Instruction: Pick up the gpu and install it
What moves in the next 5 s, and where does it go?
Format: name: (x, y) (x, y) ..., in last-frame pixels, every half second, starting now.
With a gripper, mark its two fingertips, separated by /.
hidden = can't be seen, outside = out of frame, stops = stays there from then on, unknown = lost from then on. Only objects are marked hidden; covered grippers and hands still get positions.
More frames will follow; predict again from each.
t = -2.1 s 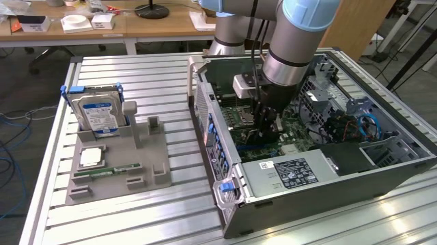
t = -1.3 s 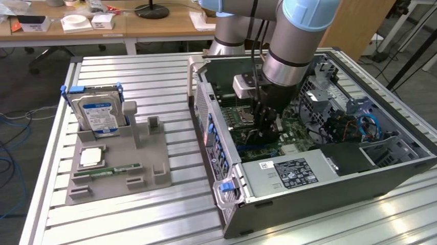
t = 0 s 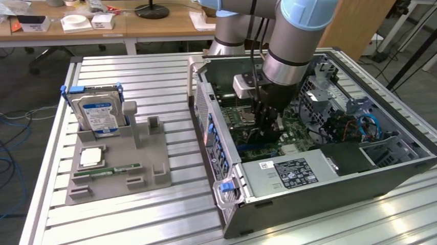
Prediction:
black graphics card with metal bracket: (261, 135) (261, 134) (261, 133) (262, 131) (263, 130) (265, 129) (268, 129) (267, 129) (266, 130) stops
gripper: (257, 133)/(259, 138) (259, 132)/(262, 137) (260, 132)/(262, 137) (261, 130)/(263, 135) (261, 129)/(264, 134) (263, 128)/(265, 133) (268, 126)/(271, 131) (272, 125)/(275, 130) (272, 125)/(275, 130) (267, 127)/(270, 132) (262, 129)/(265, 134)

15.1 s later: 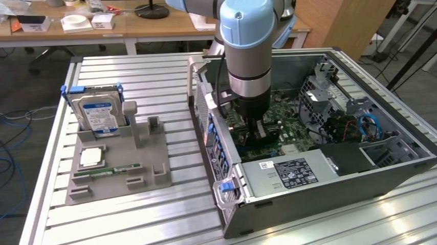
gripper: (252, 137)/(254, 142) (252, 137)/(254, 142) (250, 134)/(256, 145) (251, 130)/(257, 143) (252, 124)/(259, 138) (254, 118)/(261, 132) (254, 115)/(261, 129) (254, 116)/(260, 128) (256, 120)/(258, 125) stops

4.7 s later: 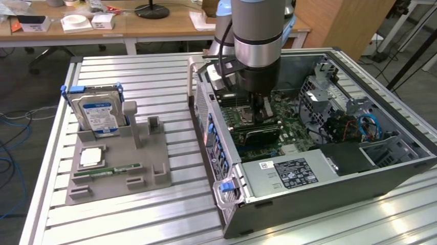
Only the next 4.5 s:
gripper: (257, 122)/(257, 122) (257, 122)/(257, 122) (257, 122)/(257, 122) (255, 123)/(255, 123) (256, 124)/(256, 124) (261, 125)/(261, 125) (259, 127)/(259, 127) (256, 128)/(256, 129) (257, 131)/(257, 131) (256, 133)/(257, 133)

